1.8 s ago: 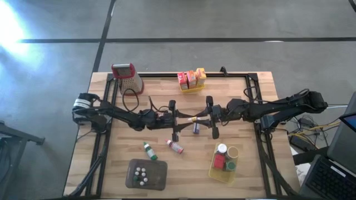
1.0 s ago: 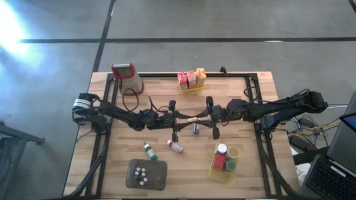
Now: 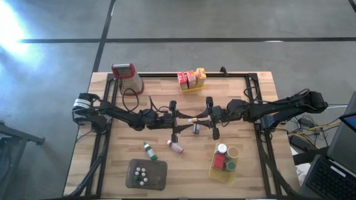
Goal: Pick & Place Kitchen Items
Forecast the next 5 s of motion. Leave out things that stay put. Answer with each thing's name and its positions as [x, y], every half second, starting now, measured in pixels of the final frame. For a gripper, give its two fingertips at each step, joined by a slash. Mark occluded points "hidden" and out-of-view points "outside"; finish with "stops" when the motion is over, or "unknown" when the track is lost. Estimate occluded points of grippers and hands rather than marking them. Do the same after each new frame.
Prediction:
small yellow bottle with white cap: [193, 120] [193, 120] [193, 120] [192, 121] [187, 124] [174, 134] [162, 147] [156, 156] [154, 159] hidden hidden
robot's left gripper: [193, 119]/[194, 125] [193, 119]/[193, 124] [193, 119]/[193, 123] [193, 120]/[193, 123] [189, 123]/[189, 126] [174, 129]/[174, 132] [163, 146]/[162, 149] [156, 154]/[155, 157] [154, 160]/[153, 163] [152, 168]/[151, 171] [151, 171]/[150, 173]
robot's right gripper: [193, 120]/[193, 118] [193, 120]/[193, 118] [193, 120]/[193, 117] [194, 123]/[193, 116] [214, 122]/[213, 113] [224, 118]/[223, 112] [231, 116]/[230, 112] [230, 105]/[230, 103] stops

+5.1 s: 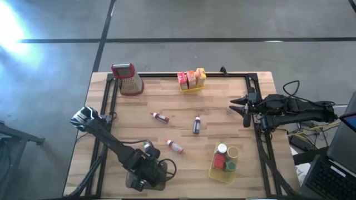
robot's left gripper: [151, 171]/[150, 173] [151, 170]/[150, 173] [149, 177]/[147, 179] [151, 180]/[149, 183] [151, 184]/[149, 187] stops

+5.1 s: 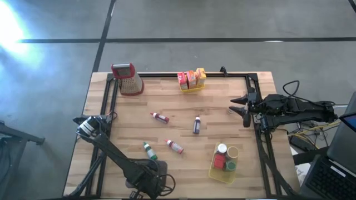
robot's left gripper: [149, 183]/[147, 186] [149, 182]/[147, 186] [149, 181]/[146, 187] [151, 180]/[148, 186] [169, 163]/[168, 168] [176, 141]/[175, 145] [169, 131]/[169, 134] [169, 131]/[169, 134] [171, 130]/[170, 137] [171, 135]/[166, 144] [171, 137]/[166, 146]

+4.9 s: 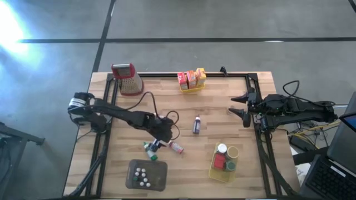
robot's left gripper: [171, 137]/[166, 146] [172, 137]/[168, 145] [177, 137]/[173, 146] [182, 143]/[178, 151] [182, 145]/[179, 154] [183, 145]/[179, 154] [183, 141]/[179, 150] [184, 143]/[180, 152] [183, 143]/[179, 152] [181, 145]/[179, 153] [181, 147]/[179, 152]

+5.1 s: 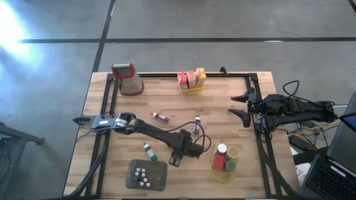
pink food coloring bottle: hidden hidden [184, 129] [180, 133] [173, 137] [171, 141] [170, 141] [169, 141] [169, 141] [180, 141] [189, 137]
robot's left gripper: [181, 147]/[179, 152] [194, 142]/[192, 148] [191, 129]/[191, 136] [188, 128]/[189, 134] [178, 136]/[178, 141] [178, 141]/[177, 147] [171, 139]/[169, 147] [167, 138]/[166, 146] [167, 138]/[167, 143] [176, 138]/[175, 143] [186, 134]/[186, 140]
robot's right gripper: [229, 109]/[231, 100] [229, 109]/[231, 100] [229, 108]/[230, 101] [223, 110]/[225, 102] [218, 110]/[220, 103] [218, 111]/[220, 103] [218, 112]/[220, 102] [218, 111]/[220, 103] [217, 113]/[219, 105] [213, 122]/[214, 113] [208, 134]/[207, 126]

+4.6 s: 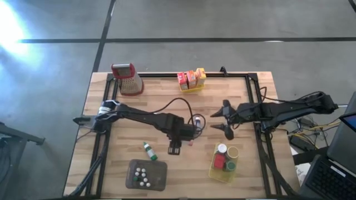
pink food coloring bottle: [184, 141] [191, 136] [199, 132] [202, 130] [204, 129] [206, 129] [206, 129] [206, 126] [205, 125] stops
robot's left gripper: [179, 137]/[178, 143] [188, 133]/[188, 139] [195, 127]/[195, 132] [200, 125]/[200, 131] [203, 125]/[204, 131] [203, 127]/[204, 134] [189, 113]/[191, 121] [186, 120]/[188, 128] [189, 124]/[189, 134] [191, 122]/[192, 131] [197, 123]/[197, 132]
robot's right gripper: [211, 125]/[211, 117] [208, 135]/[206, 127] [207, 136]/[205, 125] [207, 134]/[204, 125] [206, 133]/[205, 126] [206, 133]/[205, 127] [207, 132]/[205, 126] [206, 128]/[205, 122] [206, 128]/[205, 122] [205, 129]/[203, 123] [203, 129]/[201, 123]

